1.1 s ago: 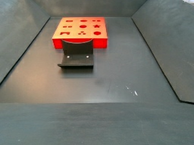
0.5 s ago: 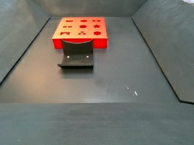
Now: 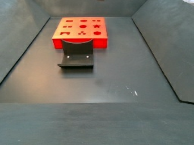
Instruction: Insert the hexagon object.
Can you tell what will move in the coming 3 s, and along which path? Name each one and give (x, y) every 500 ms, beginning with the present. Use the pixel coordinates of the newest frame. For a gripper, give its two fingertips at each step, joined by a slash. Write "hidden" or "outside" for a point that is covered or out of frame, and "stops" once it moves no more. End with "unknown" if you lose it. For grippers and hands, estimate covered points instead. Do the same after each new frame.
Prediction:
brown hexagonal peg: (101, 0) (94, 7) (95, 13) (97, 14) (99, 19) (98, 22) (98, 25)
robot gripper: outside (91, 2)/(98, 0) (91, 9)/(99, 7) (92, 11)/(100, 9) (94, 16)/(102, 14) (94, 19)/(102, 17) (94, 23)/(102, 21)

